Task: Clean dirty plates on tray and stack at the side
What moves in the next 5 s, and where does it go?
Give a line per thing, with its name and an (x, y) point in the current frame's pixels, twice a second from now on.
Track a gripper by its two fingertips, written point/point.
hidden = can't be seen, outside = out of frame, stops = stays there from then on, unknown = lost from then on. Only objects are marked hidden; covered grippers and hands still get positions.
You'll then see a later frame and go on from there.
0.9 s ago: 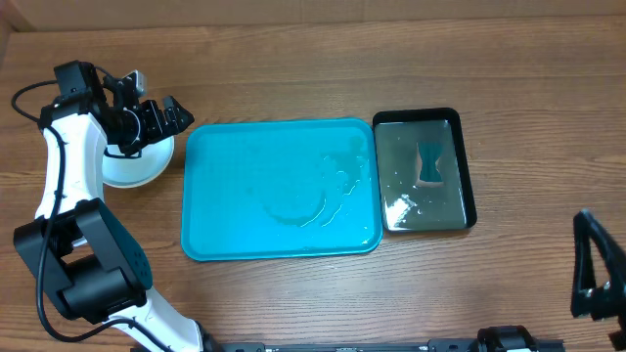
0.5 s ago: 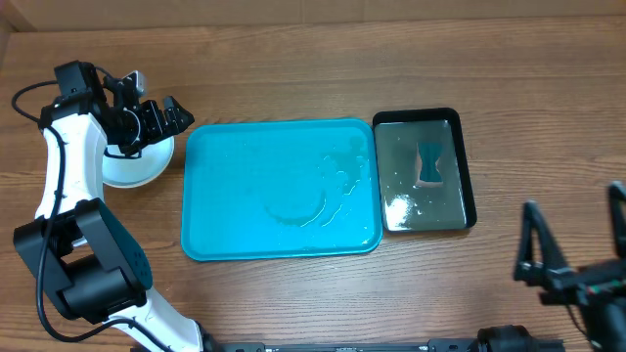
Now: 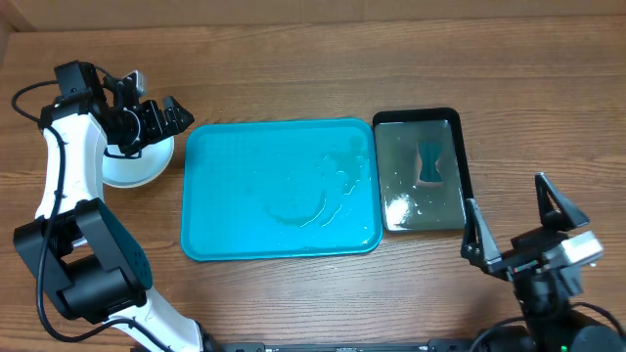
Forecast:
robot's left gripper: (156, 136)/(192, 119) (156, 136)/(192, 119) (156, 136)/(192, 119) (156, 136)/(192, 119) (156, 136)/(192, 119) (156, 136)/(192, 119) (175, 131)/(212, 117) (196, 90)/(244, 92) (169, 92)/(234, 109) (180, 146)/(242, 165) (206, 213)/(257, 230)
robot's right gripper: (471, 199)/(536, 175) (450, 203)/(506, 182) (440, 207)/(489, 195) stops

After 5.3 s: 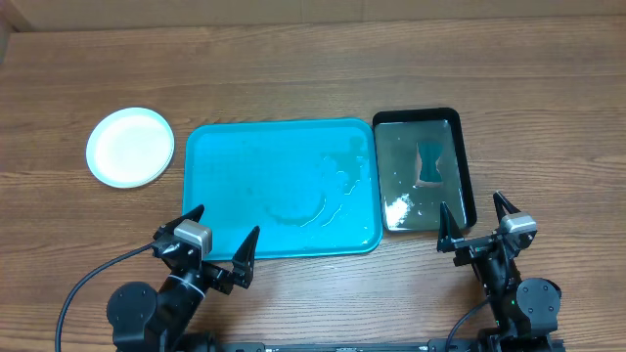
robot's left gripper: (207, 208)/(258, 227) (195, 190)/(254, 217) (181, 189)/(238, 204) (169, 210)/(219, 204) stops

